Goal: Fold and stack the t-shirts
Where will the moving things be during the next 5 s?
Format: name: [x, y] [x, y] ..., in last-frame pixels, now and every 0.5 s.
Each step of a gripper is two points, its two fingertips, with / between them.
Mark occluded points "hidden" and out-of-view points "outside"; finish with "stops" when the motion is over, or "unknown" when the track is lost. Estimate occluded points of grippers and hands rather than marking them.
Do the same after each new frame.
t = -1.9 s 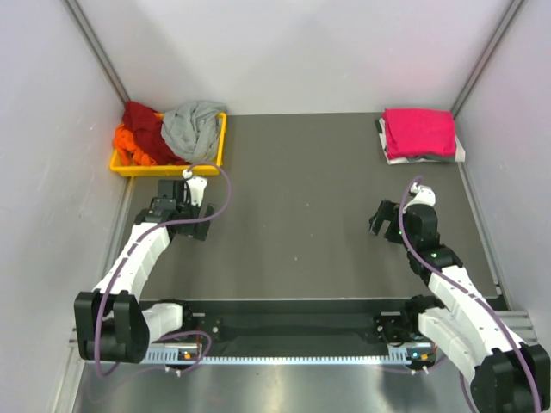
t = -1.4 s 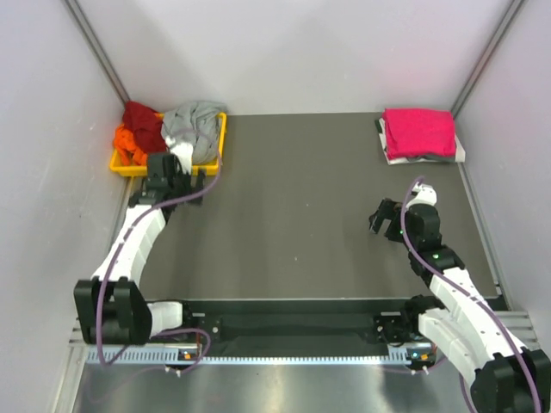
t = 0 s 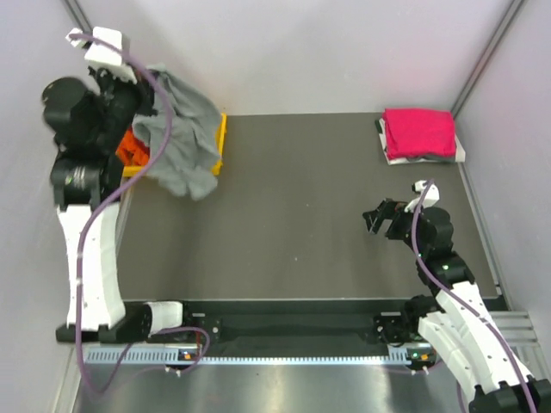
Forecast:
grey t-shirt: [181, 138] [231, 220] [268, 257] [284, 247] [312, 229] [319, 225] [320, 220] [313, 214] [314, 223] [304, 216] [294, 209]
robot's left gripper: [158, 71]/[158, 71] [260, 172]/[260, 172] [211, 178]/[221, 181] [208, 212]/[222, 220] [210, 217]/[224, 226] [243, 226]/[256, 237] [262, 229]/[262, 229] [220, 165]/[220, 165] [136, 153]/[136, 153] [200, 151]/[200, 151] [241, 160]/[247, 166]
robot's right gripper: [366, 212]/[393, 214] [354, 209]/[377, 208] [310, 260]/[333, 253] [315, 263]/[315, 263] [369, 168]/[383, 171] [349, 223]/[374, 224] [363, 252]/[363, 252] [415, 176]/[415, 176] [503, 166]/[503, 166] [383, 101]/[384, 101] [367, 148]/[390, 150]

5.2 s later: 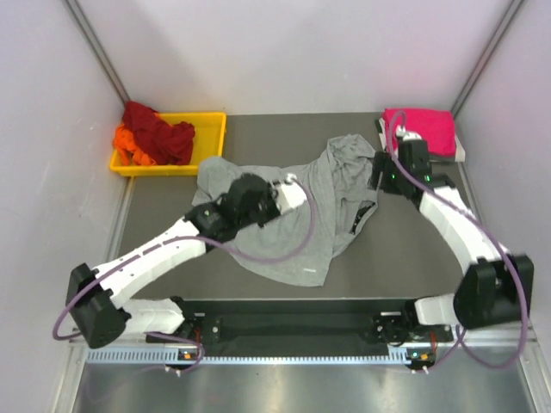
grey t-shirt: [291, 206] [291, 206] [291, 206] [300, 198] [308, 185] [317, 173] [325, 172] [327, 175] [327, 175] [318, 173] [309, 180]
robot's left gripper: [274, 199]/[278, 208] [308, 273]/[308, 284] [316, 279]/[316, 279] [270, 170]/[270, 170] [211, 104]/[211, 104] [200, 86]/[200, 86] [198, 83]/[209, 84] [230, 161]/[237, 165] [236, 197]/[243, 204] [224, 184]/[224, 184] [172, 181]/[172, 181]
robot's right gripper: [370, 183]/[393, 186] [350, 239]/[366, 244] [351, 239]/[352, 239] [394, 227]/[394, 227] [412, 203]/[413, 203] [439, 183]/[439, 183] [449, 177]/[462, 187] [420, 210]/[437, 223] [418, 228]/[419, 229] [429, 205]/[429, 205] [452, 184]/[452, 185]

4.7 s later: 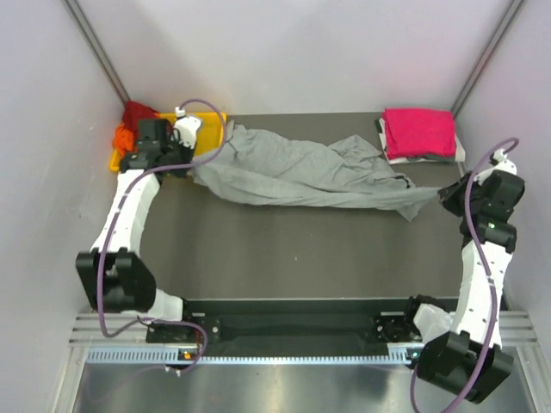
grey t-shirt: [310, 171] [308, 187] [307, 188] [307, 188] [307, 190] [306, 198] [306, 206] stops
robot's left gripper: [190, 168]/[190, 168] [186, 207]/[187, 207] [180, 192]/[186, 195] [197, 223]/[201, 227] [202, 222]/[202, 222] [171, 227]/[171, 227] [161, 238]/[161, 238] [168, 248]/[168, 248] [186, 268]/[186, 268] [191, 264]/[191, 264] [189, 255]/[189, 255]
robot's right gripper: [442, 191]/[442, 191] [436, 195]/[436, 195] [430, 199]/[430, 199] [427, 203]/[428, 203] [425, 208]/[425, 208] [394, 245]/[394, 245] [393, 255]/[416, 266] [398, 248]/[407, 255] [419, 230]/[419, 230] [412, 217]/[429, 230] [393, 250]/[409, 262]

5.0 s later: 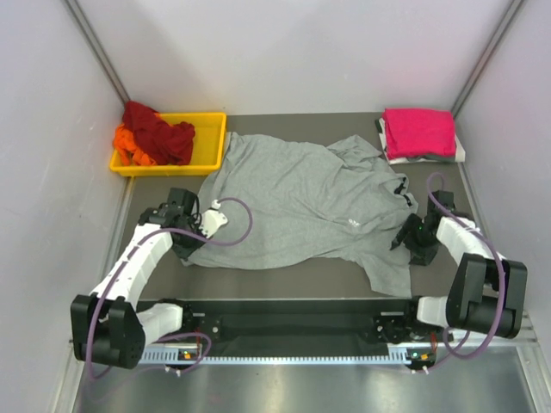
robot's left gripper: [189, 255]/[189, 255] [187, 254]/[187, 254] [176, 243]/[176, 243] [168, 238]/[168, 238] [182, 269]/[182, 269] [191, 256]/[191, 256] [191, 239]/[191, 239] [190, 154]/[190, 154] [193, 176]/[195, 177] [198, 226]/[201, 230] [204, 231]/[207, 235]
robot's right gripper: [393, 250]/[409, 262] [399, 249]/[399, 249] [407, 234]/[407, 234] [420, 228]/[420, 228] [410, 230]/[410, 231] [409, 214]/[409, 214] [412, 196]/[413, 196] [409, 197]/[409, 197] [401, 191]/[411, 196] [409, 221]/[427, 234] [411, 242]/[420, 252]

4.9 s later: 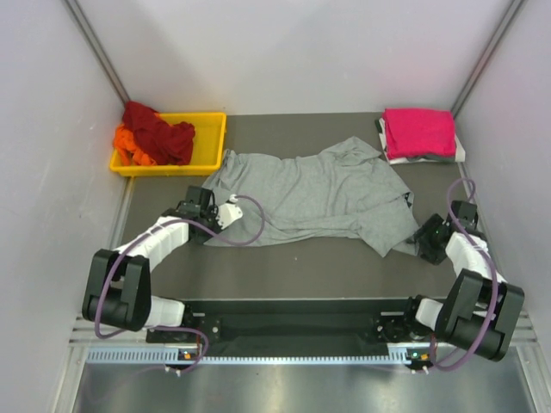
grey t-shirt: [307, 198] [310, 199] [312, 204] [310, 214] stops
robot's left gripper: [204, 232]/[207, 237] [203, 233]/[203, 233] [193, 246]/[193, 246] [195, 260]/[197, 263] [212, 218]/[215, 222] [220, 223]/[220, 223] [214, 223]/[214, 223] [206, 214]/[206, 214] [222, 221]/[224, 224] [218, 214]/[227, 229] [219, 227]/[220, 228]
robot's right gripper: [410, 243]/[422, 256] [424, 251]/[424, 251] [435, 253]/[435, 254] [439, 241]/[446, 256] [387, 233]/[401, 240] [365, 242]/[374, 246] [367, 231]/[368, 231] [366, 218]/[367, 218] stops

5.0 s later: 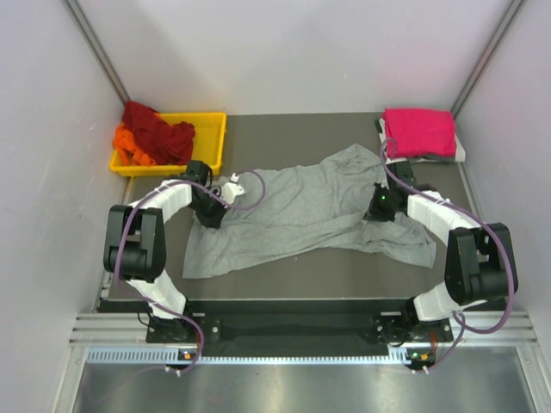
grey t-shirt: [310, 213] [306, 213] [302, 213] [302, 214] [302, 214] [304, 217] [299, 222] stops
robot's left gripper: [219, 227]/[219, 227] [198, 217]/[198, 217] [186, 205]/[196, 212] [206, 237]/[216, 253] [202, 253]/[202, 253] [191, 243]/[191, 243] [179, 240]/[191, 265] [197, 176]/[213, 191] [213, 179]/[228, 196] [222, 188]/[222, 188] [212, 198]/[212, 198]
robot's right gripper: [365, 218]/[366, 218] [362, 213]/[362, 213] [356, 210]/[372, 216] [403, 242]/[418, 260] [409, 254]/[411, 257] [430, 258]/[430, 258] [433, 241]/[440, 256] [391, 159]/[404, 163] [342, 157]/[355, 158] [345, 157]/[345, 157] [357, 187]/[357, 187]

